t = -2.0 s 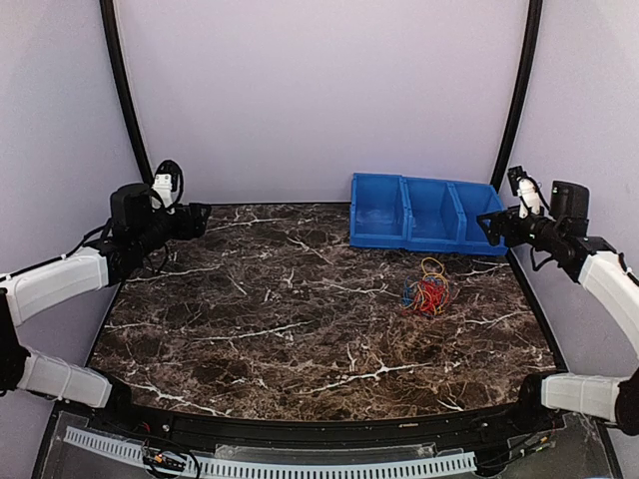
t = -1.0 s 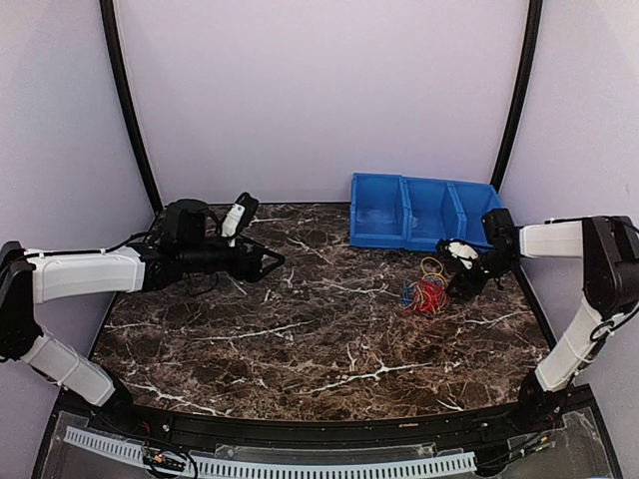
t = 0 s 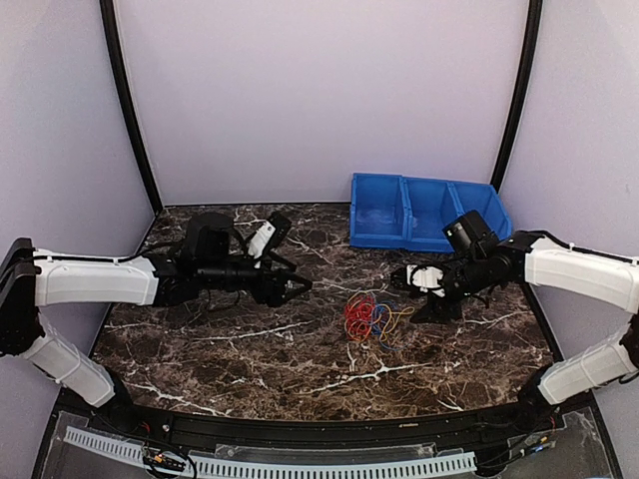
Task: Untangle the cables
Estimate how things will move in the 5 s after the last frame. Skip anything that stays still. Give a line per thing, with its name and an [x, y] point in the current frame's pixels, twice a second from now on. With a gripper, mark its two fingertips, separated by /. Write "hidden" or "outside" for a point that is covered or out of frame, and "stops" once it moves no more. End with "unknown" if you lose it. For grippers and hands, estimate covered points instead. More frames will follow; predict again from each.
yellow cable: [386, 321] [386, 321] [381, 317] [377, 310] [378, 291] [388, 250] [407, 201] [415, 207] [410, 284] [390, 322] [384, 333]
yellow cable: [363, 319] [363, 319] [363, 319] [364, 320] [365, 322] [365, 323] [362, 321] [354, 318] [336, 321] [337, 326] [338, 332]
blue cable: [378, 322] [378, 322] [379, 323] [380, 324] [381, 325] [381, 322] [379, 318] [371, 320] [350, 321] [349, 333] [351, 344]
blue cable: [376, 319] [376, 319] [376, 319] [377, 320] [378, 321] [379, 320] [379, 319] [372, 321] [350, 323] [348, 335] [350, 346]
red cable: [359, 316] [359, 316] [359, 316] [358, 315] hidden hidden hidden [359, 326] [341, 330] [340, 340] [342, 348]
robot's left gripper: [296, 269]/[311, 286] [312, 282]/[328, 298] [313, 284]/[330, 302] [347, 291]/[363, 320] [385, 294]/[398, 313] [376, 302]/[384, 310] [372, 302]/[378, 308] [355, 314]/[362, 322] [339, 310]/[345, 318] [339, 329]/[345, 337] [343, 336]/[348, 345]
robot's right gripper: [413, 320]/[412, 296] [412, 315]/[413, 297] [405, 306]/[405, 305] [384, 293]/[384, 293] [386, 286]/[386, 285] [401, 169]/[401, 168] [442, 96]/[442, 95] [454, 104]/[454, 103] [474, 254]/[475, 254] [445, 314]/[452, 280] [376, 312]/[373, 277]

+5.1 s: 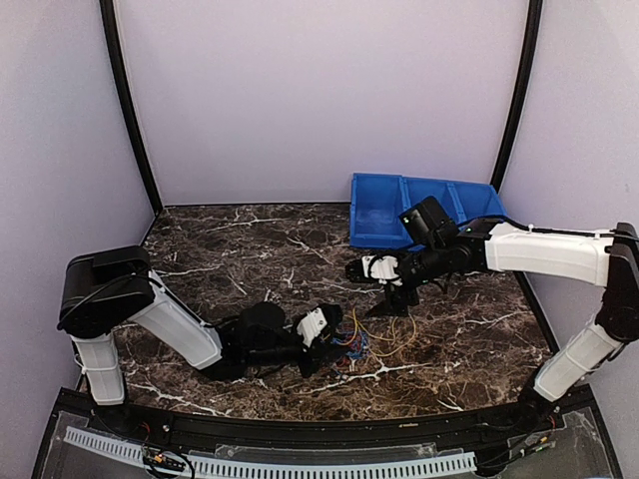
yellow cable: [384, 334] [381, 335] [380, 297] [405, 259] [426, 309] [406, 335] [400, 333] [397, 330] [397, 318] [399, 182] [427, 136]
robot's left gripper: [345, 340]/[349, 350] [345, 344]/[348, 354] [341, 343]/[345, 354] [337, 348]/[341, 357] [337, 352]/[340, 361] [340, 350]/[343, 360] [340, 350]/[343, 360] [338, 351]/[341, 361] [338, 351]/[341, 361] [336, 352]/[340, 363] [332, 350]/[337, 366]
robot's right gripper: [367, 315]/[361, 278] [353, 322]/[350, 315] [376, 237]/[376, 236] [456, 157]/[456, 157] [479, 274]/[481, 266] [423, 316]/[422, 291] [390, 358]/[382, 330] [384, 368]/[378, 344] [377, 346]/[377, 345] [426, 134]/[427, 133] [447, 97]/[448, 96]

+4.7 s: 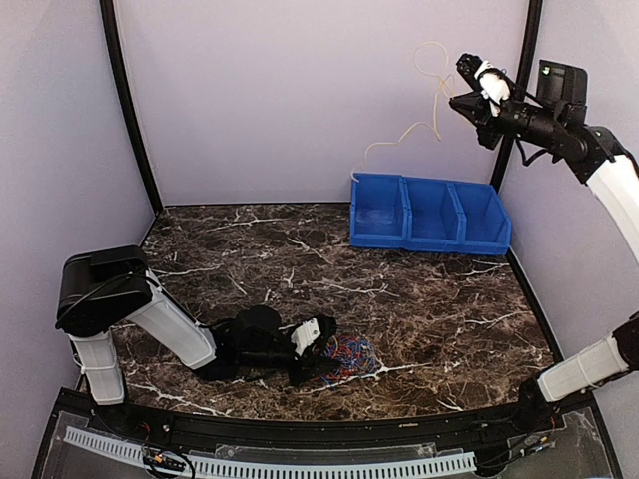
yellow cable: [417, 117] [432, 146] [409, 150] [384, 172] [385, 194] [385, 199] [377, 206] [378, 208] [377, 214] stops
yellow cable: [329, 341] [329, 336] [321, 334] [316, 334] stops
blue cable: [350, 356] [347, 355] [337, 350] [332, 346] stops
red cable: [346, 358] [344, 355] [334, 348] [329, 344] stops
robot's left gripper: [335, 354]/[339, 364] [336, 343]/[345, 365] [324, 295]/[339, 326] [285, 237]/[312, 270] [257, 225]/[287, 253] [249, 216]/[281, 244] [249, 218]/[281, 246] [253, 222]/[284, 251] [256, 227]/[286, 255] [259, 235]/[288, 256] [283, 285]/[300, 300]
robot's right gripper: [451, 103]/[451, 103] [440, 107]/[440, 106] [422, 113]/[422, 113] [395, 132]/[395, 131] [398, 160]/[398, 160] [387, 173]/[387, 172] [371, 187]/[372, 187] [370, 181]/[370, 181] [380, 197]/[393, 194] [418, 195]/[431, 183] [430, 287]/[437, 268]

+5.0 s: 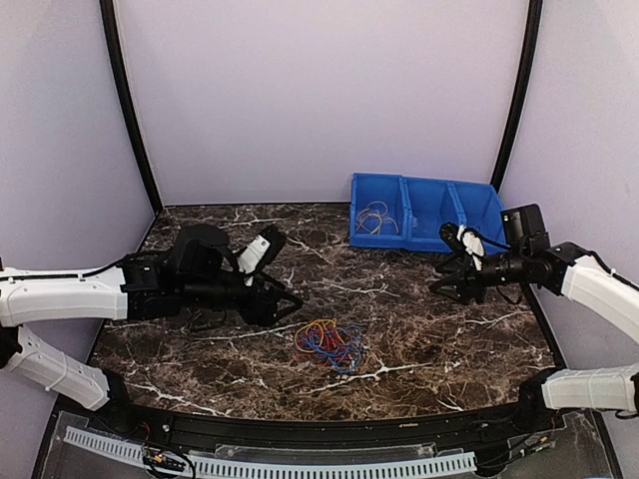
yellow cable: [316, 334] [316, 334] [316, 334] [316, 334] [316, 332] [316, 329] [325, 317] [338, 286] [378, 202] [382, 228] [371, 245]
blue cable: [332, 346] [332, 346] [332, 346] [332, 346] [332, 346] [332, 346] [337, 346] [350, 344] [371, 289] [384, 299] [387, 301]
blue cable: [342, 351] [342, 351] [342, 351] [342, 351] [342, 351] [342, 351] [343, 351] [351, 349] [373, 298] [389, 300] [393, 300]
red cable: [329, 344] [329, 344] [329, 344] [329, 344] [329, 344] [329, 343] [335, 343] [348, 337] [370, 283] [388, 293] [393, 295]
robot's left gripper: [285, 290]/[302, 304] [294, 318]/[309, 331] [280, 310]/[301, 318] [251, 292]/[278, 298] [252, 294]/[278, 307] [263, 304]/[285, 322] [310, 299]/[331, 324] [346, 300]/[358, 313] [332, 325]/[336, 330] [304, 290]/[322, 306] [328, 273]/[348, 288]
robot's right gripper: [431, 287]/[438, 268] [430, 291]/[434, 274] [380, 294]/[381, 279] [332, 330]/[330, 313] [323, 329]/[323, 317] [324, 321]/[324, 320] [328, 291]/[328, 291] [336, 280]/[336, 279] [395, 130]/[395, 130] [385, 185]/[385, 184] [385, 205]/[385, 205]

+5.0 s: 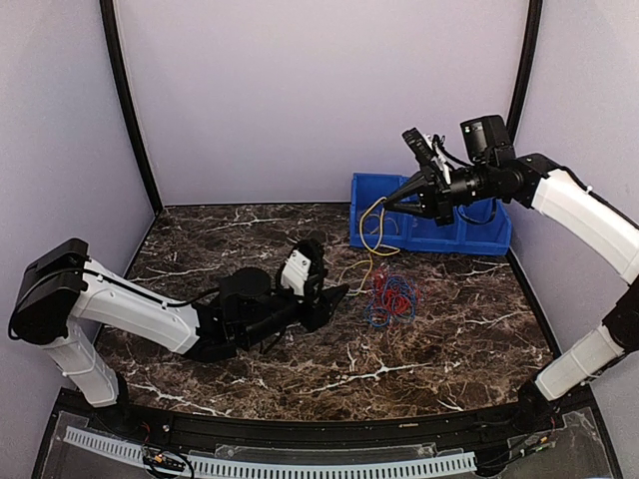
yellow cable: [370, 246] [379, 217] [386, 190] [375, 207] [372, 217] stops
blue cable: [387, 301] [387, 301] [387, 301] [387, 301] [387, 301] [387, 301] [387, 301] [364, 329] [327, 372] stops
blue cable: [393, 300] [393, 300] [393, 300] [393, 300] [393, 300] [393, 300] [393, 300] [376, 325] [348, 362] stops
red cable: [393, 295] [393, 295] [393, 295] [393, 295] [393, 295] [393, 295] [392, 296] [372, 321] [341, 359] stops
robot's left gripper: [327, 272]/[347, 288] [310, 286]/[330, 299] [297, 289]/[317, 303] [288, 291]/[308, 304] [295, 297]/[317, 313] [301, 287]/[326, 308] [285, 291]/[312, 308] [293, 284]/[321, 300] [279, 305]/[303, 318] [259, 351]/[275, 364] [294, 370]/[301, 378]
robot's right gripper: [385, 205]/[385, 204] [381, 176]/[381, 176] [388, 149]/[388, 149] [377, 179]/[387, 171] [401, 216]/[410, 200] [407, 272]/[412, 251] [404, 290]/[411, 266] [385, 319]/[387, 299] [377, 332]/[374, 307] [382, 324]/[380, 296] [383, 330]/[382, 303]

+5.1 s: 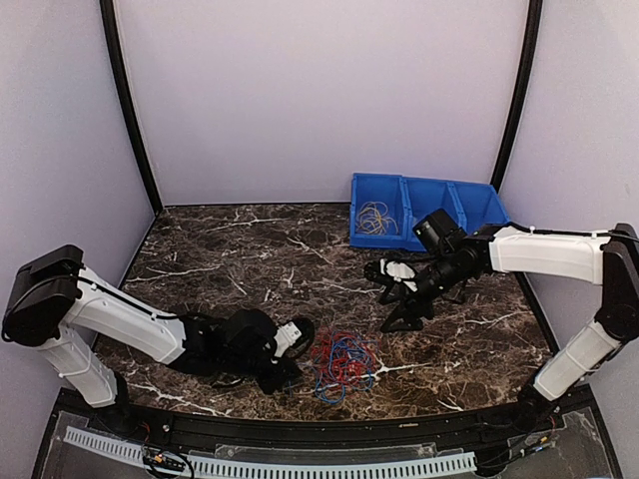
blue cable: [327, 372] [330, 353] [321, 337] [309, 318] [276, 274] [140, 123] [215, 177] [250, 231] [283, 253] [291, 259] [288, 257]
blue cable: [348, 362] [347, 360] [345, 359] [344, 359] [344, 359] [351, 359] [351, 354] [351, 349] stops
red cable: [341, 359] [341, 358] [341, 359] [340, 362] [339, 361] [339, 352] [341, 347] stops
robot's left gripper: [298, 370]/[300, 374] [299, 329]/[300, 330] [294, 305]/[295, 305] [283, 281]/[284, 281] [241, 215]/[242, 216] [137, 58]/[138, 58] [167, 55]/[168, 55] [217, 161]/[218, 161] [265, 194]/[265, 194] [282, 197]/[283, 198] [268, 184]/[268, 185]
robot's right gripper: [383, 330]/[382, 303] [373, 250]/[379, 219] [334, 317]/[330, 290] [306, 342]/[300, 323] [317, 362]/[315, 357] [333, 355]/[333, 353] [344, 345]/[342, 334] [340, 277]/[336, 258] [311, 229]/[309, 208] [308, 258]/[302, 243] [307, 251]/[307, 251]

